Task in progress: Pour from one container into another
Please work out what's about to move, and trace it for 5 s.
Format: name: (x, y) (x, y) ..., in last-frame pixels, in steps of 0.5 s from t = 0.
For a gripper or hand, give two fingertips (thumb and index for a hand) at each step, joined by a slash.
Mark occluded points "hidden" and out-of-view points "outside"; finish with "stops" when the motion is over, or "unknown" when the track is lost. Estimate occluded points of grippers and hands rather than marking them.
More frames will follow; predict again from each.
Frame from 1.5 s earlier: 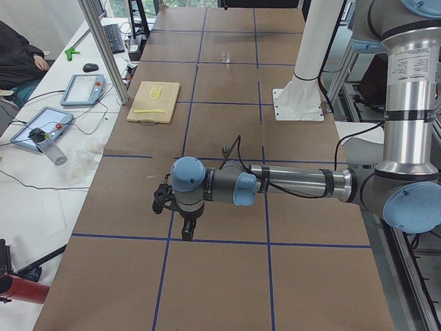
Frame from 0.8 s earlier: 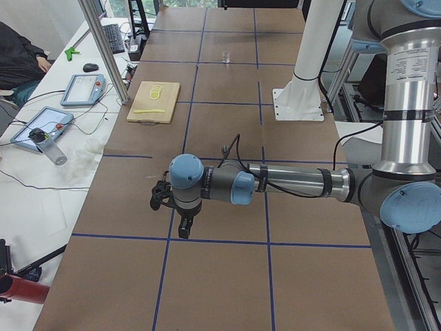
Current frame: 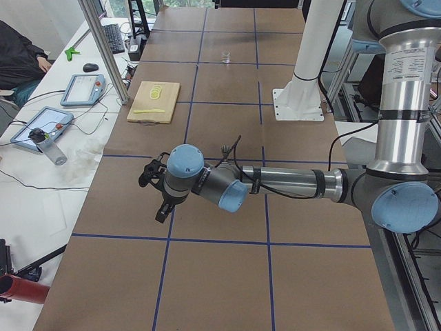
robot's left gripper: (164, 218)/(178, 197) (151, 204)/(169, 186) (157, 181)/(175, 165) (178, 163)/(191, 146) (186, 154)/(197, 138) (200, 150)/(208, 135) (212, 153)/(219, 139) (218, 152)/(223, 136) (219, 156)/(223, 140) (219, 159)/(224, 144) (221, 162)/(225, 148)

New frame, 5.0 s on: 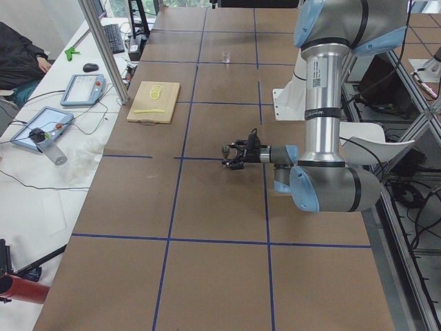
steel jigger: (225, 157) (225, 157) (225, 157) (225, 156) (225, 156) (225, 156) (225, 155) (223, 153) (219, 142) (213, 127) (209, 115)
robot's left gripper: (221, 162)/(225, 148) (222, 162)/(226, 148) (222, 162)/(226, 149) (222, 163)/(226, 150) (222, 163)/(226, 152) (222, 162)/(225, 152) (221, 158)/(222, 155) (219, 157)/(221, 154) (215, 150)/(218, 147) (210, 137)/(213, 136) (206, 112)/(210, 111)

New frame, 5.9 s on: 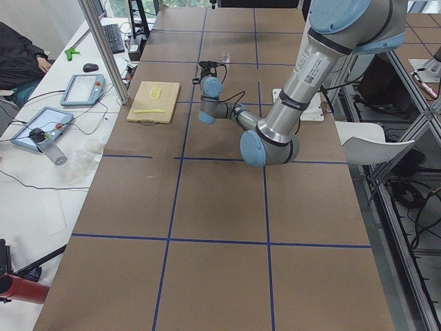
seated person's hand: (50, 66)/(49, 72) (50, 66)/(49, 72) (50, 66)/(49, 72) (50, 66)/(49, 72) (50, 66)/(49, 72) (50, 66)/(49, 72) (45, 71)/(44, 77) (37, 79)/(36, 84) (30, 86)/(29, 91) (30, 87)/(28, 93) (34, 85)/(32, 91)
robot's right gripper: (213, 11)/(211, 6) (213, 11)/(212, 6) (212, 9)/(211, 4) (212, 8)/(211, 3) (214, 16)/(215, 11) (220, 31)/(221, 25) (223, 42)/(224, 36) (225, 48)/(226, 41) (226, 51)/(226, 44) (224, 58)/(225, 50) (224, 59)/(225, 51)

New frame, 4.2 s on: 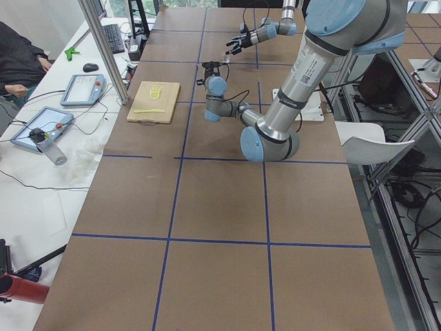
small clear glass cup: (226, 57) (226, 57) (226, 57) (226, 57) (226, 57) (225, 56) (224, 55) (220, 51) (214, 49) (207, 47) (202, 47)
seated person's hand: (27, 89)/(25, 94) (31, 86)/(30, 92) (36, 84)/(34, 90) stops
robot's right gripper: (225, 55)/(226, 47) (224, 58)/(225, 50) (224, 60)/(225, 52) (224, 63)/(224, 54) (222, 61)/(223, 56) (222, 61)/(223, 57) (220, 59)/(221, 55) (216, 55)/(217, 50) (213, 51)/(213, 45) (203, 52)/(203, 45) (197, 50)/(197, 44)

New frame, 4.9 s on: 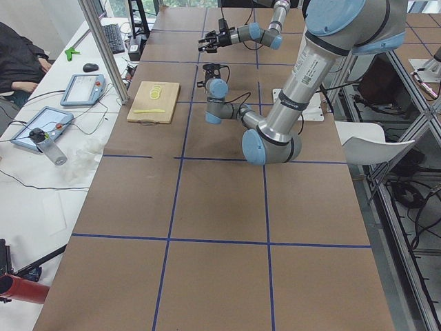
small clear glass cup: (202, 46) (202, 48) (203, 49) (204, 52) (206, 55) stops
robot's right gripper: (198, 50)/(198, 44) (194, 51)/(194, 44) (196, 54)/(197, 46) (201, 58)/(201, 50) (204, 61)/(203, 52) stops

